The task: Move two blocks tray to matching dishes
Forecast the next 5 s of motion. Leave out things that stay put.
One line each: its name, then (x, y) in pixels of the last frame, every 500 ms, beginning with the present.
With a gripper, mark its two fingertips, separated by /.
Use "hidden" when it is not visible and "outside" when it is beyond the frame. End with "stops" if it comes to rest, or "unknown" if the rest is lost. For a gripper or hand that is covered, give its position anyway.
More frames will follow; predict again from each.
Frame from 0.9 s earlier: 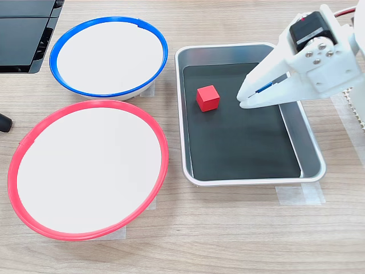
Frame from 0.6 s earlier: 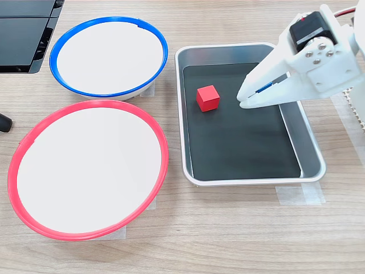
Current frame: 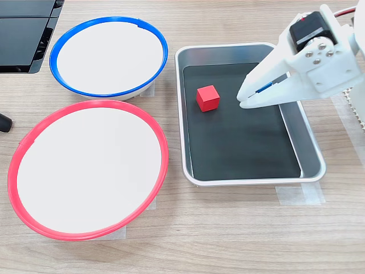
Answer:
red block: (208, 98) (208, 98) (208, 98) (205, 94) (181, 109) (124, 153) (79, 189) stops
blue block: (259, 87) (259, 87) (259, 87) (259, 87) (259, 87) (259, 87) (255, 85) (236, 79) (217, 73) (171, 72) (119, 74)
white robot gripper: (241, 106)/(238, 99) (233, 67)/(234, 64) (223, 104)/(210, 73) (207, 106)/(199, 82) (206, 98)/(202, 81) (230, 75)/(226, 64) (247, 58)/(242, 51) (235, 68)/(228, 57) (223, 78)/(215, 62) (173, 62)/(168, 49) (114, 39)/(112, 31)

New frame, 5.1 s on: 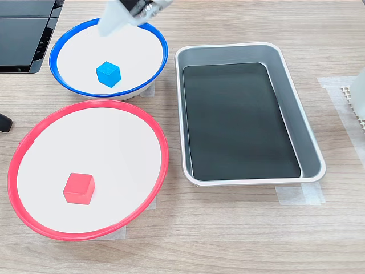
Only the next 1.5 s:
white robot gripper: (102, 34)/(101, 27) (185, 54)/(184, 43) (236, 96)/(234, 90) (239, 100)/(236, 93)

